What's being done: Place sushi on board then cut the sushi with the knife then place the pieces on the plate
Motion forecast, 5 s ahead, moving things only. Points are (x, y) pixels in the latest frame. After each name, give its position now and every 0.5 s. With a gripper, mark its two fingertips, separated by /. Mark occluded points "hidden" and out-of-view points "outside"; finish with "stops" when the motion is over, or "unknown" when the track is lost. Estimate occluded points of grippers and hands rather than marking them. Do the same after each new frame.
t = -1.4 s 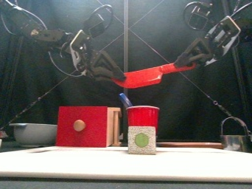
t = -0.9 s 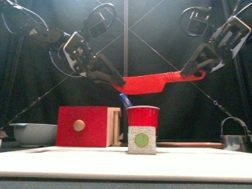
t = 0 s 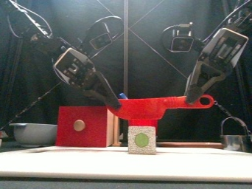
red plastic knife: (155, 107) (161, 115) (161, 112) (161, 114) (161, 115) (160, 118) (159, 121) (158, 118) (158, 114) (159, 110) (158, 114)
left gripper: (119, 107)/(118, 105) (125, 117)/(123, 114) (124, 113)/(122, 110) (123, 115)/(121, 112) (123, 116)/(121, 114) (122, 118)/(120, 116) (121, 122)/(119, 119) (120, 118)/(119, 116) (120, 115)/(119, 112) (119, 111)/(117, 109) (117, 114)/(116, 111)
right gripper: (189, 103)/(187, 99) (197, 110)/(194, 106) (198, 107)/(195, 103) (197, 110)/(194, 106) (197, 112)/(193, 108) (197, 116)/(193, 111) (196, 119)/(192, 115) (196, 115)/(191, 111) (195, 112)/(190, 108) (198, 107)/(192, 103) (199, 111)/(193, 107)

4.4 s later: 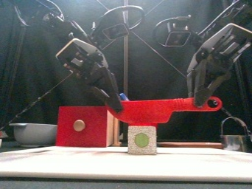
red plastic knife: (159, 110) (159, 113) (157, 117) (158, 133) (160, 105) (162, 98) (161, 104) (155, 107) (154, 115) (155, 124) (167, 118)
left gripper: (119, 111)/(118, 108) (117, 113)/(116, 110) (115, 116)/(113, 113) (112, 128)/(111, 125) (116, 96)/(114, 94) (113, 97)/(112, 94) (112, 107)/(111, 104) (107, 109)/(106, 106) (106, 115)/(105, 112) (105, 123)/(104, 119) (107, 118)/(107, 114)
right gripper: (198, 106)/(192, 102) (200, 110)/(194, 106) (197, 116)/(191, 112) (203, 136)/(194, 130) (204, 112)/(195, 105) (211, 97)/(202, 92) (211, 99)/(202, 94) (204, 103)/(195, 98) (204, 112)/(195, 107) (206, 123)/(197, 117) outside

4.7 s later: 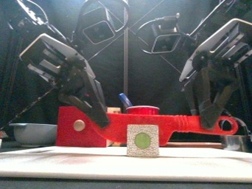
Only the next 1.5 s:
red plastic knife: (155, 128) (176, 110) (196, 93) (217, 75)
left gripper: (105, 126)/(104, 122) (109, 112)/(110, 108) (114, 97)/(115, 94) (119, 83)/(121, 80)

